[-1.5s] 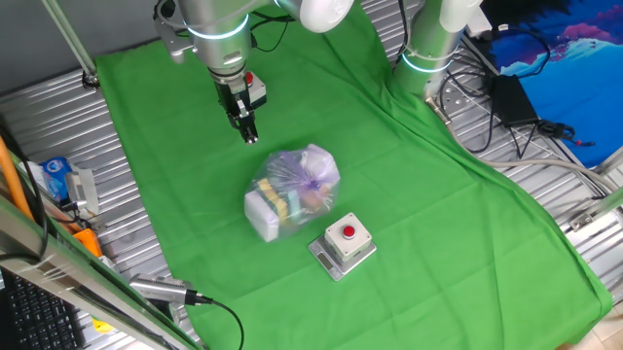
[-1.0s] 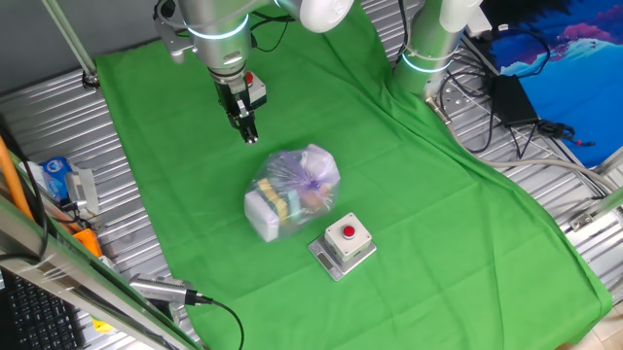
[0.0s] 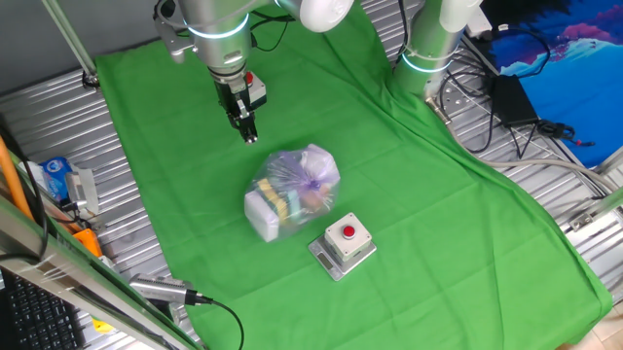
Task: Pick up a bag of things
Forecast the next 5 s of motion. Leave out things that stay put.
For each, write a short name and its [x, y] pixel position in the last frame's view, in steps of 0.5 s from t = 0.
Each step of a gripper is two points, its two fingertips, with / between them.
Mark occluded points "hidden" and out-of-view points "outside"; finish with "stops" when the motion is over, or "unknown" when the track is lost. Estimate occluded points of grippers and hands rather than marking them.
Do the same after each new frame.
gripper: [250, 142]/[232, 111] [246, 137]/[237, 122] [242, 130]/[241, 129] [241, 130]/[241, 130] [241, 130]/[241, 130] [242, 130]/[242, 130] [241, 129]/[241, 129] [242, 130]/[242, 130] [242, 129]/[242, 129] [243, 131]/[243, 131] [271, 144]/[271, 144]

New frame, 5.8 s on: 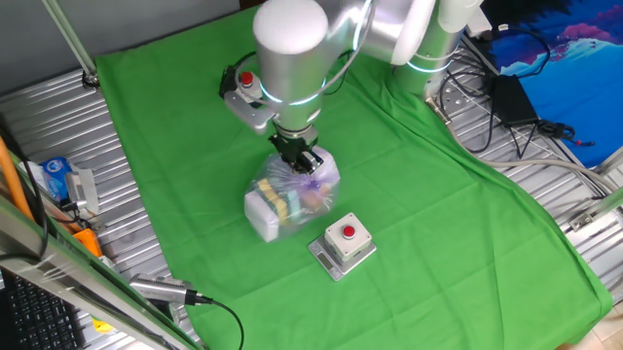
gripper: [297, 171]/[297, 171] [298, 168]/[298, 168] [299, 168]/[299, 168] [304, 174]/[304, 174] [315, 179]/[310, 177] [336, 185]/[309, 173] [338, 187]/[306, 173] [333, 188]/[309, 178] [332, 183]/[309, 173] [332, 185]/[309, 175] [331, 189]/[308, 178]

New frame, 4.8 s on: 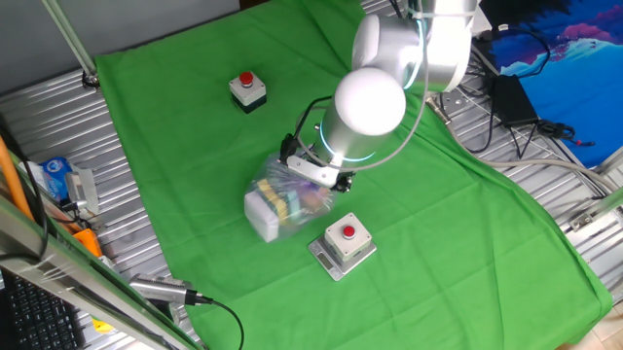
gripper: [332, 187]/[309, 177] [330, 189]/[307, 178] [328, 191]/[310, 183] [326, 188]/[311, 181] [323, 185]/[314, 181] [323, 186]/[314, 181] [323, 188]/[308, 181] [324, 189]/[308, 182] [324, 189]/[310, 183] [317, 187]/[316, 186] [317, 181]/[315, 180]

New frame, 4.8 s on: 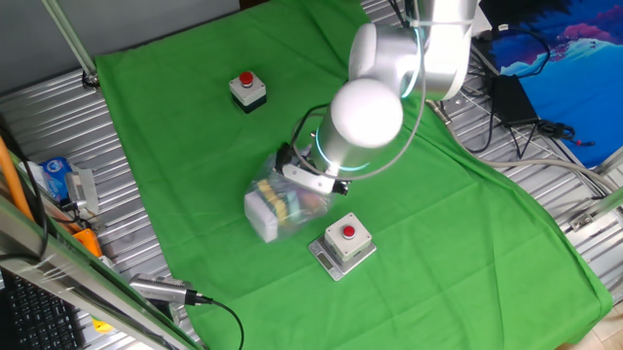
translucent purple plastic bag of items: [290, 193] [288, 190] [285, 187] [295, 173] [309, 159] [305, 160] [313, 165] [309, 169] stops
gripper: [317, 185]/[316, 184] [316, 170]/[314, 169] [318, 152]/[316, 152] [315, 135]/[313, 135] [317, 124]/[315, 124] [324, 119]/[322, 119] stops

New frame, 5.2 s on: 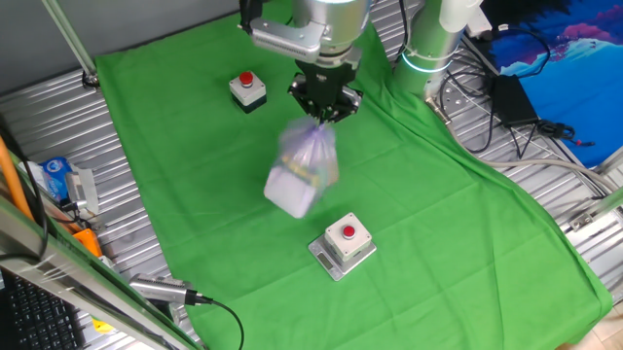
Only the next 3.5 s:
translucent purple plastic bag of items: [303, 167] [307, 169] [293, 155] [287, 143] [280, 143] [285, 137] [291, 135] [283, 137]
gripper: [325, 124]/[323, 123] [327, 121]/[326, 121] [312, 106]/[310, 105] [296, 94]/[294, 94] [297, 89]/[295, 88] [297, 85]/[295, 85] stops

